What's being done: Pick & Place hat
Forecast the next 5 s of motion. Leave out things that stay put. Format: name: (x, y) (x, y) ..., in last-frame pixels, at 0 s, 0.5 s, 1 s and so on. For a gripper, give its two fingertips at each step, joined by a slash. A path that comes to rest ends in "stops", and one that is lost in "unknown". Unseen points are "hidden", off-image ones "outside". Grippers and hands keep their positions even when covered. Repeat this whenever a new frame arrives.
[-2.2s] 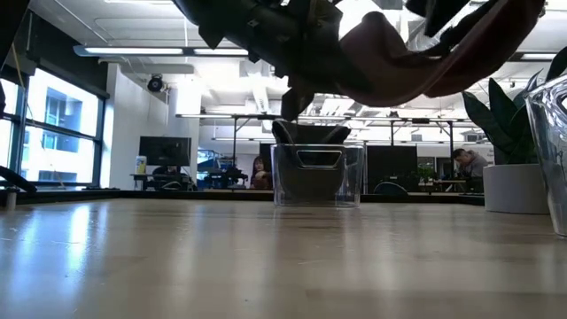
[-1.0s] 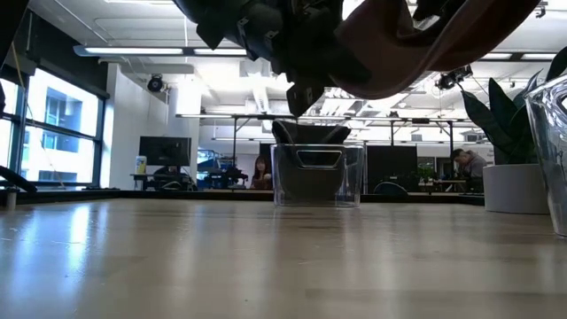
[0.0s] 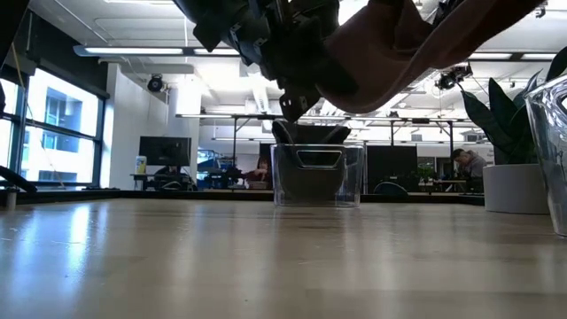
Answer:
dark red baseball cap: (427, 34) (430, 31) (432, 29) (435, 30) (446, 34) (448, 27) (450, 17) (447, 14) (445, 13) (442, 12) (439, 11)
robot's left gripper: (353, 91)/(353, 91) (354, 91)/(354, 91) (359, 81)/(359, 81) (361, 81)/(361, 81) (362, 92)/(362, 92) (367, 81)/(367, 80) (369, 64)/(369, 64) stops
robot's right gripper: (438, 51)/(437, 54) (412, 12)/(390, 27) (399, 21)/(397, 22) (385, 4)/(372, 27) outside/(443, 24) (492, 7)/(490, 8) (543, 40)/(542, 40) (516, 38)/(516, 38) outside (418, 49)/(418, 50) outside

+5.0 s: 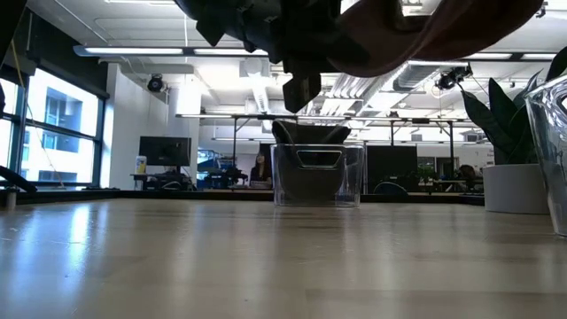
dark red baseball cap: (439, 11) (441, 6) (431, 2) hidden hidden hidden hidden (377, 2) stops
robot's left gripper: (367, 62)/(367, 61) (366, 57)/(366, 57) (364, 48)/(364, 48) outside outside outside outside stops
robot's right gripper: outside (499, 14)/(499, 14) outside outside outside outside outside outside outside outside outside

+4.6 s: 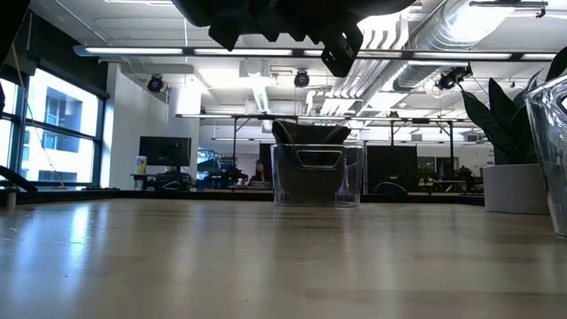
dark red baseball cap: (374, 2) (374, 2) (385, 2) (483, 12) (542, 18) hidden hidden hidden hidden (549, 69) (549, 69)
robot's left gripper: outside outside outside (374, 68)/(371, 37) (328, 67)/(330, 44) (327, 66)/(328, 43) (326, 66)/(328, 42) (327, 66)/(328, 42) (327, 65)/(329, 41) (326, 66)/(329, 41) (303, 51)/(304, 28)

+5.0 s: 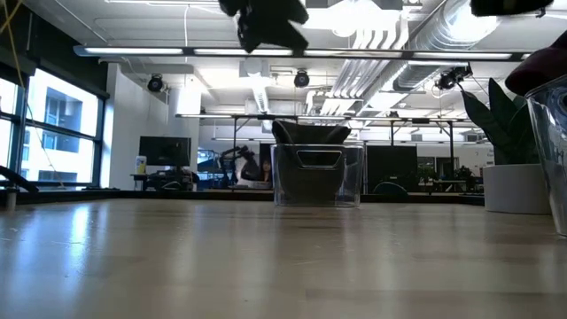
robot's left gripper: (303, 51)/(304, 28) (292, 58)/(294, 40) (293, 57)/(296, 39) (295, 55)/(298, 37) (297, 53)/(300, 34) (296, 53)/(300, 34) (291, 44)/(297, 25) (266, 7)/outside (223, 50)/(223, 48) (193, 54)/(193, 54) (156, 67)/(156, 67)
robot's right gripper: outside outside outside outside outside outside outside (394, 16)/(394, 16) (418, 3)/(418, 3) (445, 43)/(445, 43) (458, 39)/(458, 39)

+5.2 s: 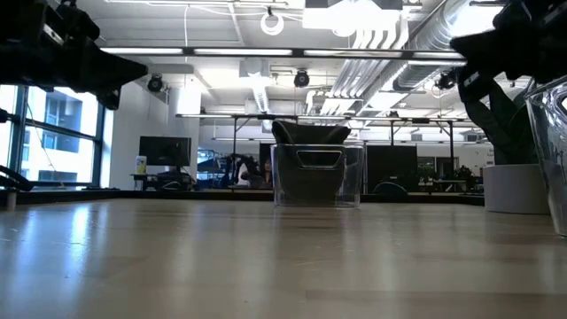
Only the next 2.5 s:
robot's left gripper: (147, 69)/(147, 69) (146, 79)/(146, 79) (147, 86)/(147, 86) (150, 91)/(150, 91) (145, 84)/(145, 84) (141, 79)/(141, 79)
robot's right gripper: (454, 39)/(454, 39) (449, 77)/(449, 77) (452, 79)/(452, 79) (455, 78)/(455, 78) (459, 69)/(459, 70) (460, 64)/(460, 64)

